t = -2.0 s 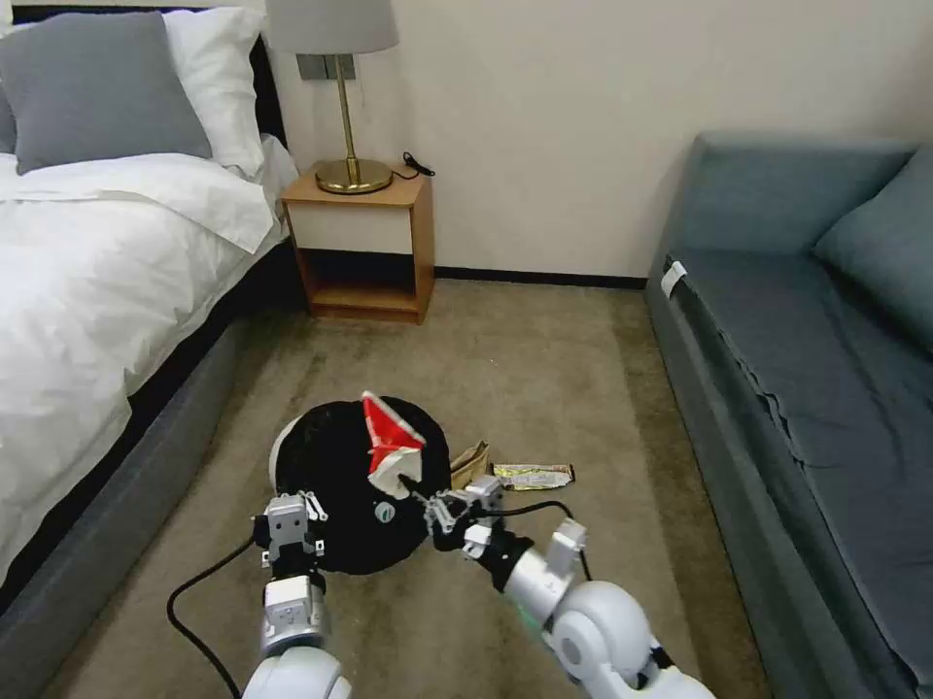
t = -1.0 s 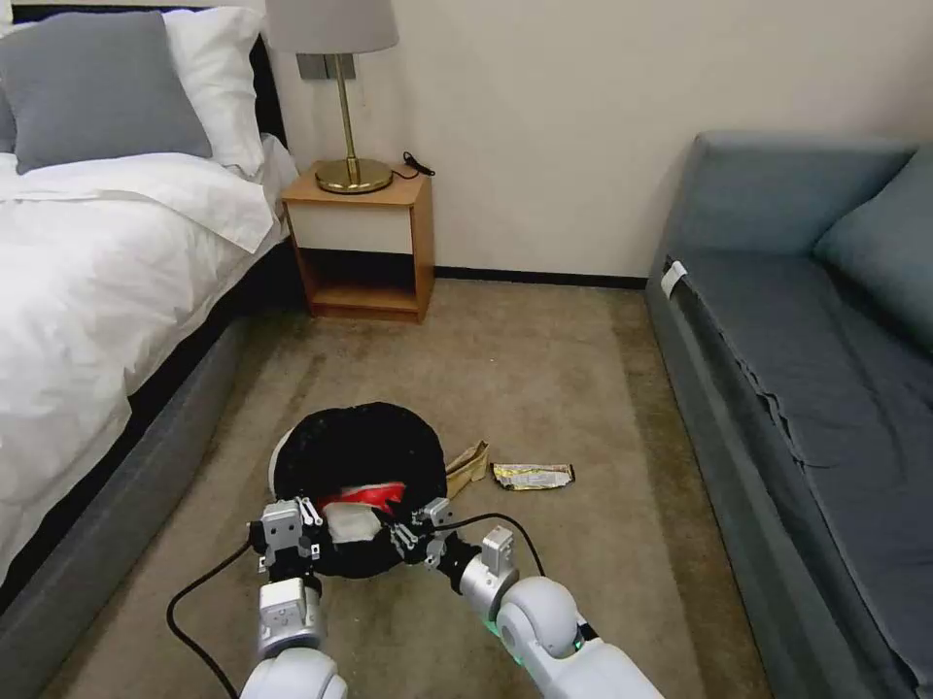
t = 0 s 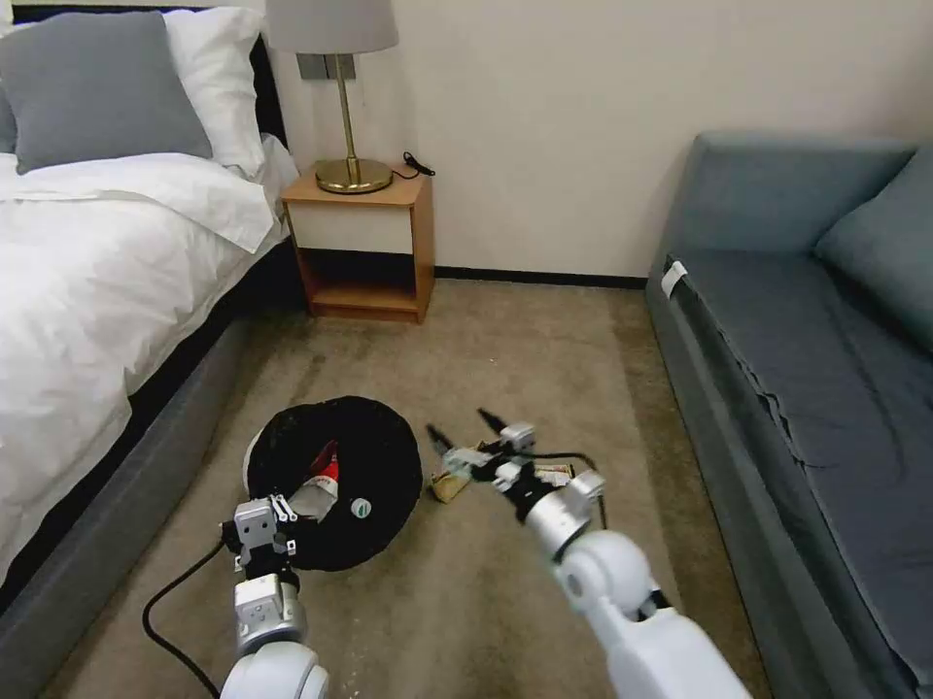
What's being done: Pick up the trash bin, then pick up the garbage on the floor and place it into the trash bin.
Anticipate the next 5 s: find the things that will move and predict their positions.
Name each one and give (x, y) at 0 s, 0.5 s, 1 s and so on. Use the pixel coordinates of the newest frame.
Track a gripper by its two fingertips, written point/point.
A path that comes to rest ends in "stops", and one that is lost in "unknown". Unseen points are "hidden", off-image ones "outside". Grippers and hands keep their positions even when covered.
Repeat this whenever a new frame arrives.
trash bin with black liner: (332, 483) (322, 483) (305, 492) (293, 492) (289, 494) (289, 498) (288, 499) (287, 501) (290, 503) stops
red and white carton: (316, 485) (306, 485) (289, 492) (277, 492) (273, 494) (273, 498) (274, 499) (273, 500) (275, 502) stops
brown paper bag: (459, 472) (459, 472) (459, 472) (459, 472) (459, 472) (459, 472) (458, 480) (457, 501) (458, 531) (461, 564) (460, 590)
yellow and silver wrapper: (532, 476) (532, 476) (532, 476) (532, 476) (532, 476) (532, 476) (533, 483) (535, 504) (541, 533) (547, 566) (551, 592)
robot's left gripper: (261, 475)/(263, 475) (254, 476)/(256, 476) (238, 487)/(240, 487) (228, 485)/(230, 484) (222, 486)/(223, 485) (226, 487)/(227, 487) (226, 487)/(228, 487) (226, 492)/(227, 491) stops
robot's right gripper: (484, 411)/(436, 427) (577, 419)/(529, 427) (616, 476)/(566, 482) (620, 490)/(569, 499) (647, 465)/(592, 470) (651, 465)/(595, 470) (646, 472)/(591, 478) (646, 477)/(591, 482) (648, 480)/(593, 485) (649, 484)/(594, 488) (642, 488)/(588, 493)

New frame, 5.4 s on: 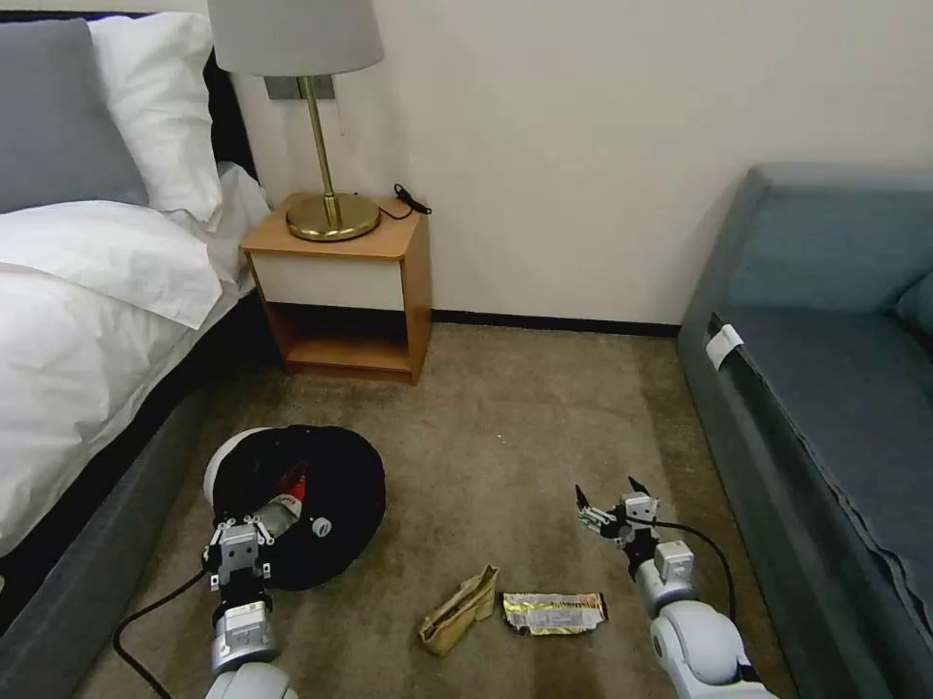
trash bin with black liner: (296, 507) (299, 516) (293, 518) (300, 521) (294, 524) (289, 524) (287, 520) (285, 520) (284, 518) (284, 517) (290, 513)
brown paper bag: (459, 610) (459, 610) (459, 610) (459, 610) (459, 610) (458, 612) (453, 613) (455, 611) (457, 606) (460, 587) (471, 532)
robot's right gripper: (631, 482)/(578, 490) (581, 484)/(538, 504) (533, 524)/(505, 568) (507, 534)/(493, 589) (477, 545)/(475, 604) (468, 558)/(471, 616) (463, 573)/(466, 617) (462, 590)/(463, 602) (466, 594)/(466, 594) (470, 578)/(470, 578) (485, 511)/(485, 511)

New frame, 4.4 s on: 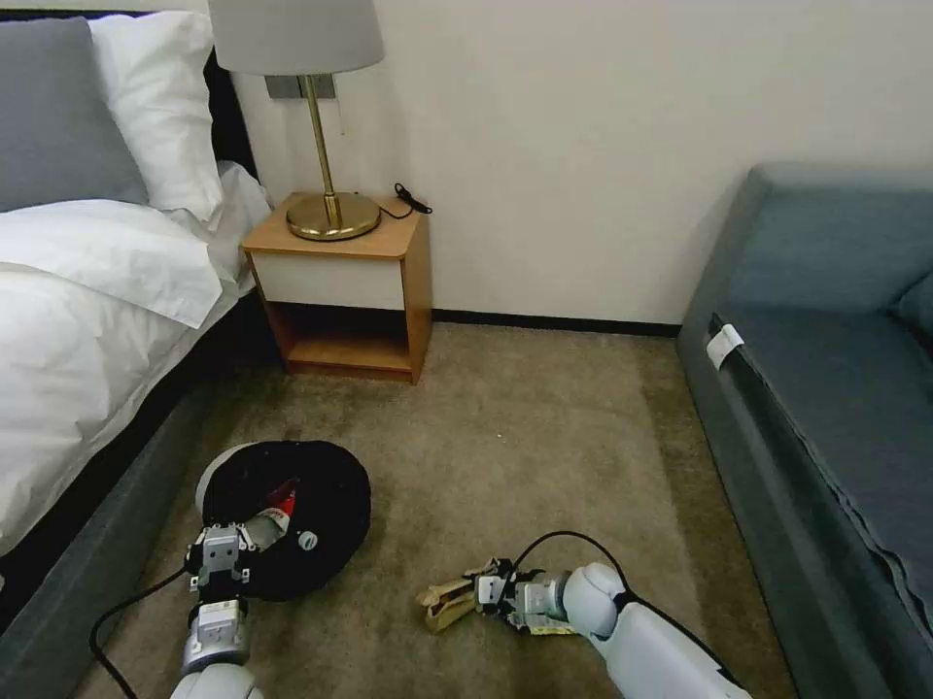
trash bin with black liner: (283, 518) (289, 514) (302, 509) (316, 503) (325, 501) (332, 499) (342, 497) (355, 495) (368, 493) (360, 495) (350, 498)
red and white carton: (268, 518) (274, 512) (286, 506) (299, 501) (307, 499) (314, 497) (323, 495) (337, 492) (350, 489) (340, 488) (330, 492)
brown paper bag: (458, 598) (469, 543) (445, 495) (413, 450) (401, 453) (394, 469) (388, 479) (384, 484) (380, 488) (363, 494) (352, 499)
robot's left gripper: (225, 500)/(227, 500) (229, 495)/(231, 494) (241, 489)/(243, 488) (256, 485)/(258, 485) (263, 501)/(265, 500) (267, 491)/(269, 491) (282, 480)/(283, 479) (302, 478)/(304, 478) (306, 477)/(308, 477) (297, 479)/(298, 479) (278, 484)/(280, 484)
robot's right gripper: (468, 583)/(468, 583) (482, 530)/(482, 530) (489, 447)/(489, 447) (437, 436)/(437, 437) (386, 481)/(386, 482) (374, 480)/(374, 480) (416, 470)/(416, 471) (392, 468)/(392, 468) (398, 469)/(390, 479) (437, 455)/(409, 492) (522, 460)/(494, 508)

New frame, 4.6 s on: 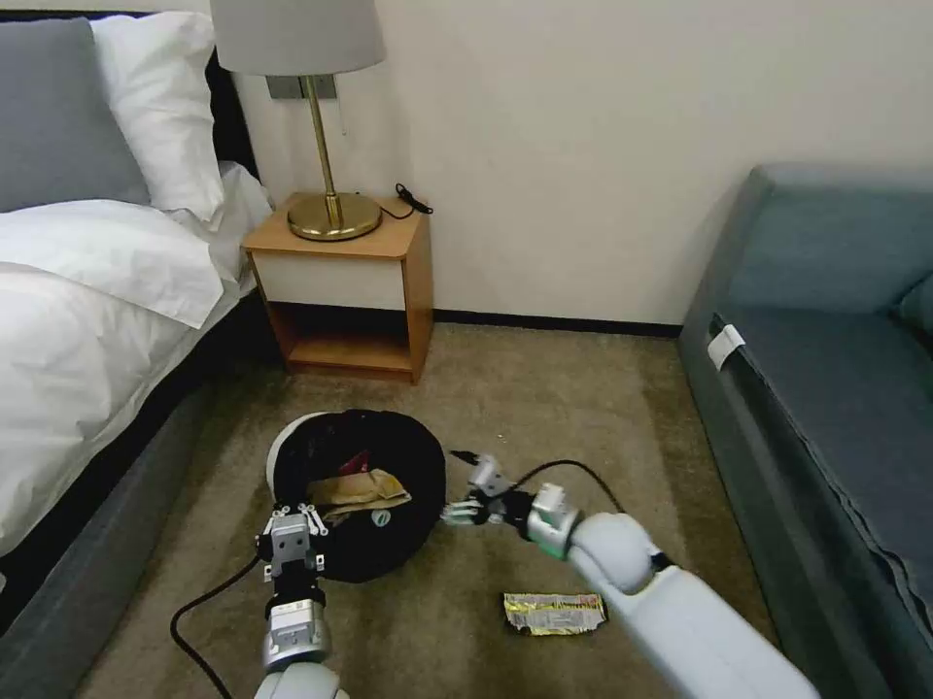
trash bin with black liner: (357, 495) (348, 499) (339, 503) (329, 507) (333, 507) (333, 507) (332, 508) (330, 509) (318, 510) stops
red and white carton: (337, 488) (328, 493) (319, 498) (311, 502) (315, 502) (316, 503) (315, 504) (312, 506) (301, 507) stops
brown paper bag: (359, 495) (350, 500) (342, 506) (334, 511) (339, 511) (339, 512) (338, 513) (335, 515) (322, 516) stops
yellow and silver wrapper: (554, 613) (554, 613) (554, 613) (554, 613) (554, 613) (553, 609) (553, 604) (555, 598) (555, 591) (555, 586) (555, 581)
robot's left gripper: (293, 480)/(295, 480) (277, 485)/(279, 485) (264, 491)/(265, 490) (264, 494)/(265, 493) (270, 495)/(272, 495) (272, 497)/(273, 496) (270, 496)/(271, 496) (268, 498)/(270, 497) (249, 496)/(251, 496) stops
robot's right gripper: (456, 455)/(426, 496) (530, 463)/(503, 511) (561, 500)/(542, 553) (569, 558)/(563, 619) (574, 575)/(571, 635) (575, 583)/(573, 640) (575, 602)/(574, 628) (578, 621)/(578, 621) (579, 614)/(579, 615) (582, 601)/(582, 601) (577, 580)/(575, 601)

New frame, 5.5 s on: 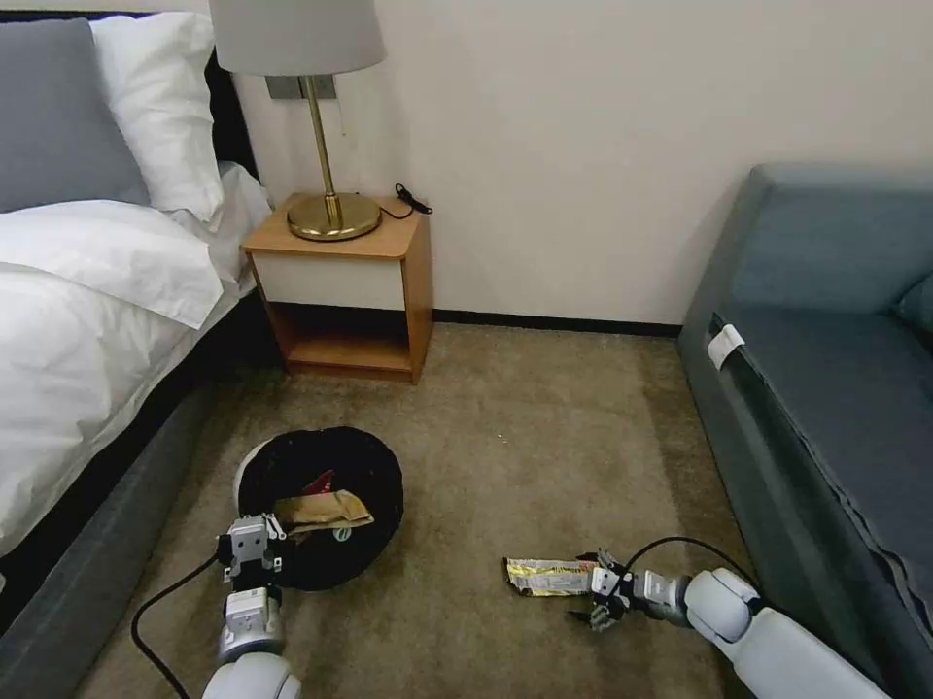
trash bin with black liner: (319, 507) (321, 509) (322, 511) (321, 512) (319, 513) (320, 512) (322, 509) (331, 504) (344, 496) (361, 485) (371, 476)
red and white carton: (302, 504) (304, 506) (306, 508) (305, 508) (303, 508) (304, 509) (306, 504) (315, 500) (329, 491) (347, 480) (359, 471)
brown paper bag: (322, 513) (324, 515) (326, 517) (327, 520) (327, 523) (327, 522) (330, 519) (338, 514) (351, 506) (367, 495) (381, 488)
yellow and silver wrapper: (554, 577) (554, 577) (554, 577) (553, 578) (553, 580) (553, 578) (544, 553) (521, 502) (463, 459) (393, 430) (367, 441)
robot's left gripper: (254, 492)/(256, 492) (257, 494)/(259, 493) (259, 496)/(261, 496) (258, 497)/(260, 496) (256, 498)/(258, 498) (257, 498)/(259, 498) (258, 495)/(259, 495) (266, 490)/(268, 490) (280, 479)/(282, 479) (298, 465)/(299, 465) (305, 460)/(306, 460)
robot's right gripper: (581, 561)/(575, 615) (586, 558)/(577, 610) (589, 559)/(581, 608) (582, 574)/(579, 596) (582, 586)/(582, 587) (583, 583)/(583, 584) (573, 556)/(573, 557) (560, 509)/(560, 509) (485, 474)/(485, 474) (423, 456)/(423, 457) (394, 463)/(394, 464)

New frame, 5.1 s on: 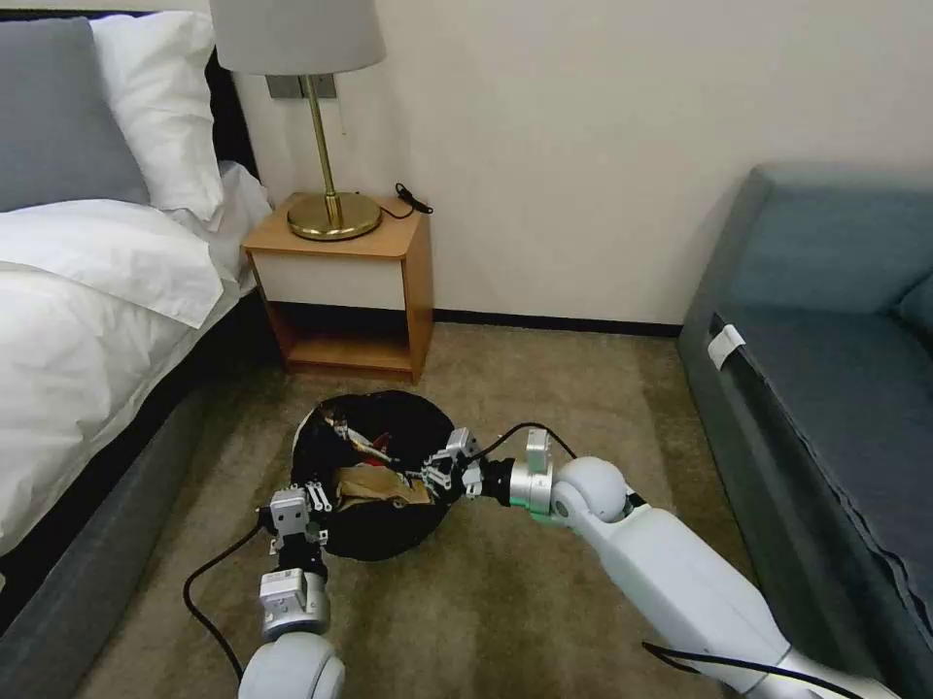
trash bin with black liner: (373, 475) (373, 475) (369, 476) (361, 475) (353, 464) (356, 446) (362, 429) (368, 439) (375, 455) stops
red and white carton: (362, 469) (356, 473) (350, 479) (347, 485) hidden hidden hidden hidden hidden hidden hidden
brown paper bag: (383, 486) (381, 473) (375, 474) (365, 475) (356, 472) (365, 459) (356, 443) (361, 450) (371, 462) stops
yellow and silver wrapper: (362, 443) (382, 459) (382, 453) (374, 460) (366, 466) (368, 450) (368, 430) (374, 438) (383, 453) stops
robot's left gripper: (303, 459)/(305, 459) (300, 459)/(302, 459) (299, 460)/(301, 460) (284, 475)/(285, 474) (279, 474)/(280, 473) (286, 469)/(287, 468) (302, 459)/(303, 458) (312, 470)/(313, 469) (320, 483)/(329, 469) (304, 495)/(332, 454) (268, 483)/(318, 443)
robot's right gripper: (393, 470)/(393, 471) (408, 479)/(406, 484) (431, 471)/(414, 504) (456, 423)/(429, 468) (506, 390)/(476, 430) (554, 391)/(523, 424) (579, 393)/(546, 422) (595, 401)/(560, 427) (595, 405)/(560, 430) (599, 406)/(564, 432) (605, 410)/(567, 435)

